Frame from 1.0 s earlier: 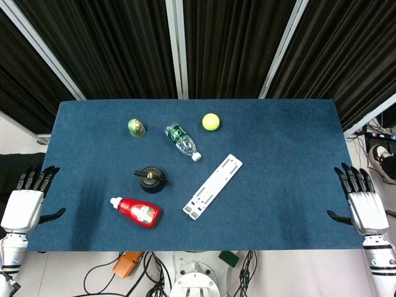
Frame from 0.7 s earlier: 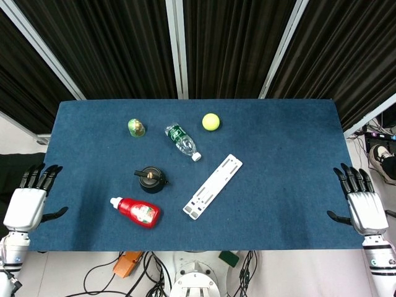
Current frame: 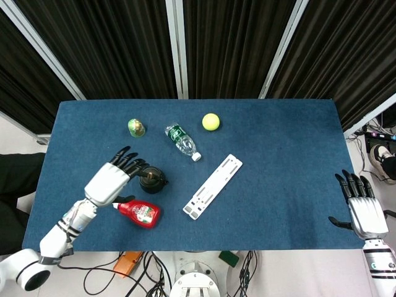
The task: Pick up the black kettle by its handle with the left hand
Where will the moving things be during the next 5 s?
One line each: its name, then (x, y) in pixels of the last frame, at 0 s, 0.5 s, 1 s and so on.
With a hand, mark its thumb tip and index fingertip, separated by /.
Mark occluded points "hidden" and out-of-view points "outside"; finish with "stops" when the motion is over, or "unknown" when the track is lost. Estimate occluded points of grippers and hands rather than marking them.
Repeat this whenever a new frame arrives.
black kettle: (152, 179) (152, 179) (152, 179) (152, 179) (152, 180) (153, 180) (153, 183) (143, 175) (132, 174) (125, 174) (122, 172)
left robot hand: (134, 197)/(148, 165) (149, 195)/(162, 169) (145, 192)/(156, 168) (144, 193)/(154, 169) (151, 196)/(156, 174) (159, 199)/(158, 177) (170, 188)/(155, 179) (162, 177)/(147, 171) (152, 170)/(138, 168) (145, 169)/(135, 167) (140, 171)/(132, 167)

